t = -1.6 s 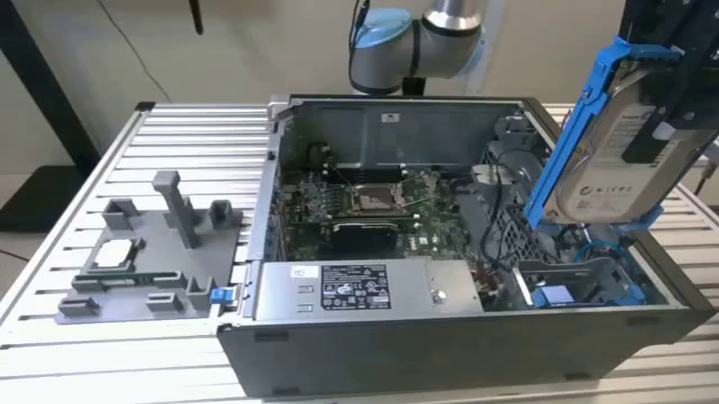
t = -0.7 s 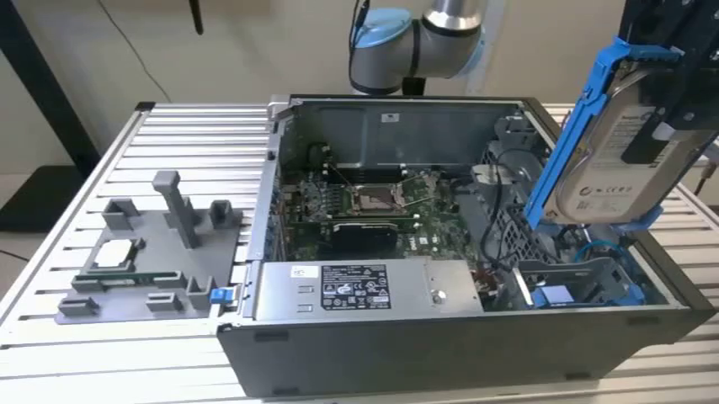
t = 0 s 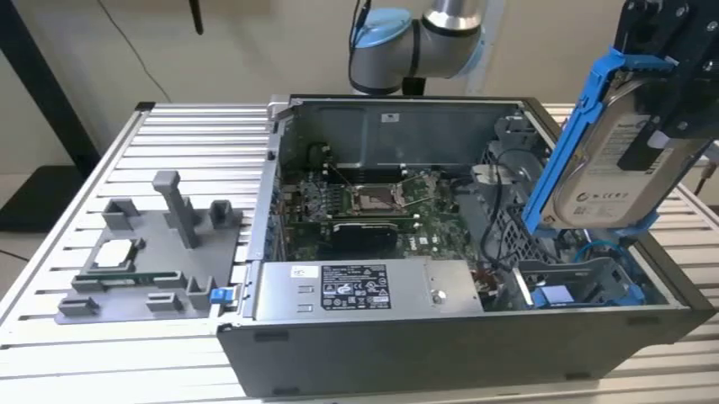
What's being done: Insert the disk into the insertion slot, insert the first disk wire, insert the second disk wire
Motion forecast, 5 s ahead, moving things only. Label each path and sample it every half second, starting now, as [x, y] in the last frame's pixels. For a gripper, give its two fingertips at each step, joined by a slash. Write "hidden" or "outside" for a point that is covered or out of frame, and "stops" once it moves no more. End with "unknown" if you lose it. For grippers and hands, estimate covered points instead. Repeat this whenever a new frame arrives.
hard disk in blue caddy: [627, 149] [623, 155] [621, 160] [619, 163] [618, 166] [616, 170] [616, 175] [619, 181] [622, 187] [625, 193] [625, 196]
gripper: [623, 156]/[623, 156] [619, 162]/[619, 162] [617, 165]/[617, 165] [616, 168]/[616, 168] [614, 170]/[614, 170] [611, 175]/[611, 175] [610, 179]/[610, 179] [616, 185]/[616, 185] [620, 193]/[620, 193] stops

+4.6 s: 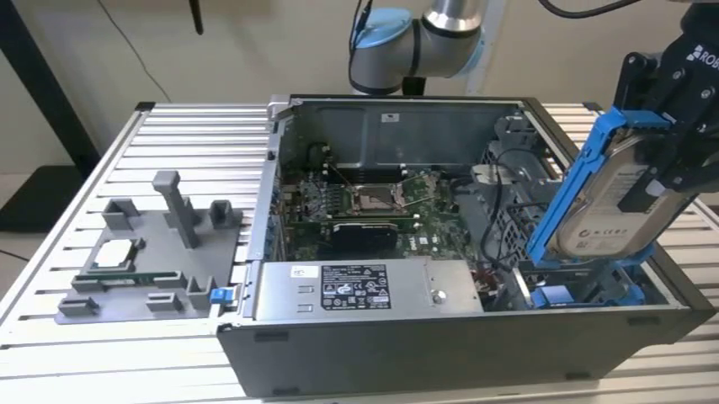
hard disk in blue caddy: [626, 194] [625, 196] [624, 198] [622, 200] [621, 202] [620, 203] [619, 206] [616, 211] [613, 215] [610, 219] [606, 222]
gripper: [623, 196]/[623, 196] [624, 196]/[624, 196] [623, 197]/[623, 197] [620, 201]/[620, 201] [619, 202]/[619, 202] [619, 202]/[619, 202] [617, 205]/[617, 205] [615, 209]/[615, 209] [619, 213]/[619, 213] [614, 217]/[614, 217] [611, 220]/[611, 220]

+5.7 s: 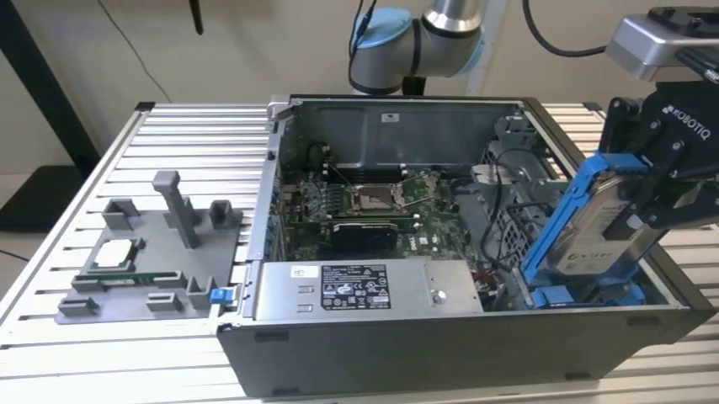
hard disk in blue caddy: [603, 226] [600, 226] [597, 230] [593, 235] [589, 239] [585, 243] [573, 265] [559, 292] [548, 313] stops
gripper: [609, 223]/[609, 223] [606, 223]/[606, 223] [603, 225]/[603, 225] [599, 231]/[599, 231] [594, 237]/[594, 237] [591, 242]/[591, 242] [591, 242]/[591, 242] [591, 242]/[591, 242] [577, 202]/[623, 270] [582, 194]/[630, 263] [591, 179]/[643, 248]

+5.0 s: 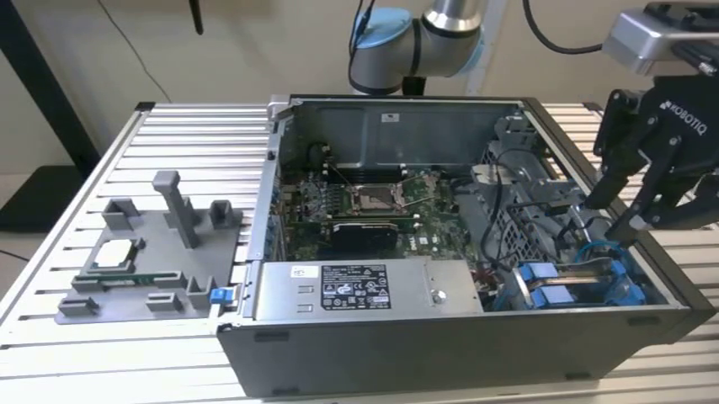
gripper: [591, 179]/[643, 248] [602, 162]/[659, 230] [604, 158]/[662, 227] [604, 158]/[662, 227] [601, 156]/[659, 224] [595, 151]/[650, 217] [587, 153]/[639, 218] [573, 160]/[623, 225] [559, 167]/[606, 232] [551, 170]/[596, 236] [546, 174]/[591, 240]

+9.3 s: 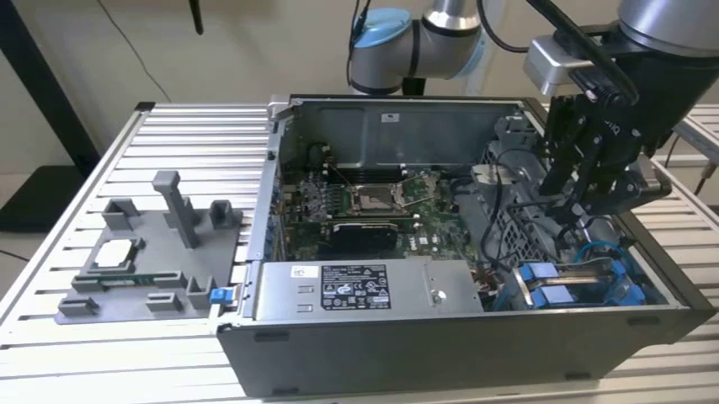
gripper: [545, 168]/[586, 231] [545, 169]/[586, 231] [545, 169]/[586, 231] [545, 169]/[586, 231] [545, 169]/[586, 231] [559, 206]/[559, 206] [559, 206]/[559, 206] [559, 206]/[559, 206] [559, 206]/[559, 206] [562, 207]/[562, 207] [568, 212]/[568, 212]

